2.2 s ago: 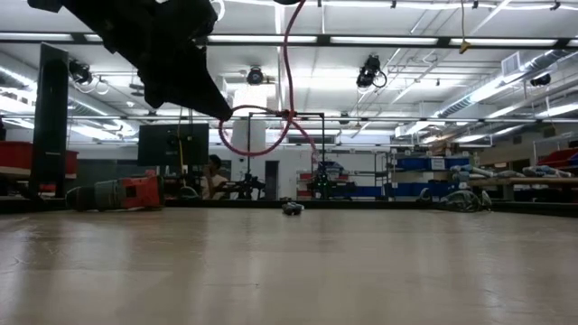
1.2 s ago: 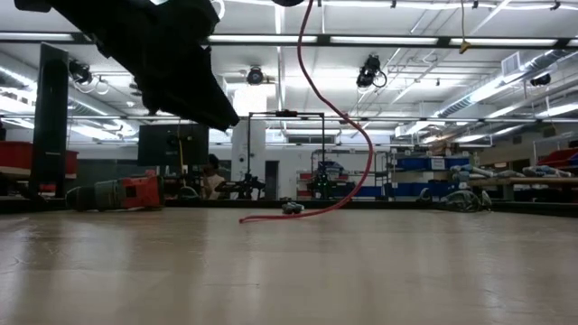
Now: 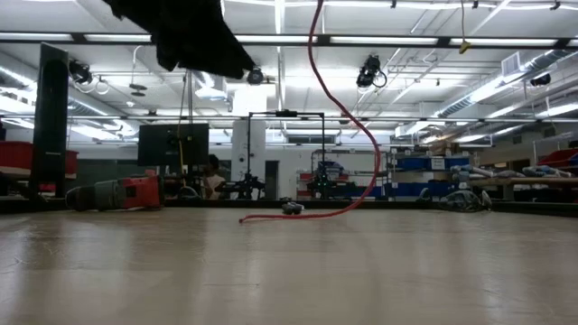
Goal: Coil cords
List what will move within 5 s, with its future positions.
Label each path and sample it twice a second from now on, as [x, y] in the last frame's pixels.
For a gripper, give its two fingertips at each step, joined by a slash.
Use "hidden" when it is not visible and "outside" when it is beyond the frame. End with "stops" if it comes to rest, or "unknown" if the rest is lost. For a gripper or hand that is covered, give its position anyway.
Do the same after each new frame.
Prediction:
red cord: [357, 139] [365, 141] [347, 135] [303, 140] [315, 145] [314, 146] [319, 146] [324, 147] [328, 148] stops
left gripper: [254, 66]/[241, 78] [273, 28]/[265, 44] [282, 15]/[276, 34] [283, 0]/[281, 7] [271, 1]/[264, 13] outside outside outside outside outside outside

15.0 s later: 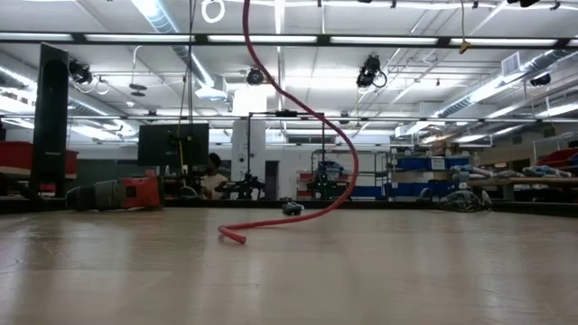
red cord: [330, 138] [335, 138] [339, 137] [342, 139] [346, 144] [350, 150] [343, 154] [334, 157] [325, 161] [322, 164] [322, 164]
black spool: hidden hidden hidden hidden hidden [261, 0] [262, 1] [263, 3] [265, 5] [264, 14] [265, 14]

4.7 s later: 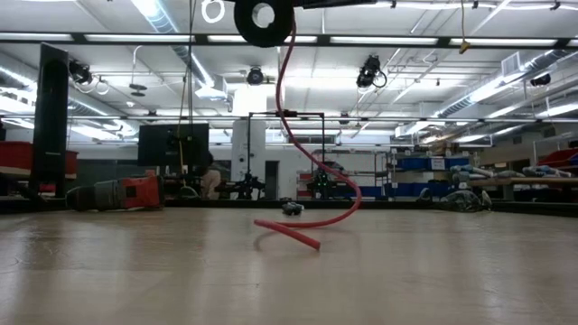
red cord: [322, 165] [322, 164] [321, 162] [320, 165] [319, 169] [318, 167] [318, 168] [319, 171] [320, 174] [315, 177] [314, 177]
black spool: [264, 17] [265, 12] [263, 10] [262, 12] [263, 15] [262, 12] [263, 14] [267, 23] [270, 30] [266, 33] [264, 32]
right gripper: [291, 2]/[303, 6] [287, 1]/[293, 4] outside outside outside outside outside outside [288, 8]/[292, 15] [284, 9]/[288, 16] [282, 8]/[286, 15]

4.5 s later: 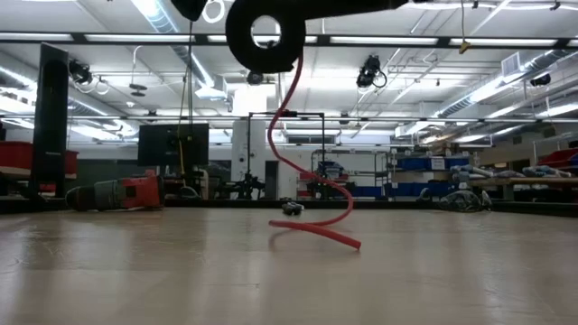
red cord: [314, 177] [314, 177] [314, 176] [313, 177] [313, 178] [313, 180] [313, 180] [315, 178] [317, 176] [318, 171] [327, 159]
black spool: [266, 33] [263, 32] [261, 31] [261, 31] [262, 33] [263, 35] [263, 37] [262, 39] [261, 39] [261, 30] [264, 19]
left gripper: outside outside outside [245, 4]/[241, 11] [248, 9]/[244, 17] [251, 13]/[247, 23] [253, 16]/[248, 26] [253, 16]/[248, 25] [253, 14]/[249, 23] [254, 6]/[250, 14] [252, 2]/[248, 10]
right gripper: [284, 9]/[287, 16] [282, 8]/[286, 15] [281, 7]/[284, 14] [280, 6]/[284, 14] outside outside outside outside [290, 36]/[299, 45] [285, 36]/[293, 44] [277, 25]/[284, 33]

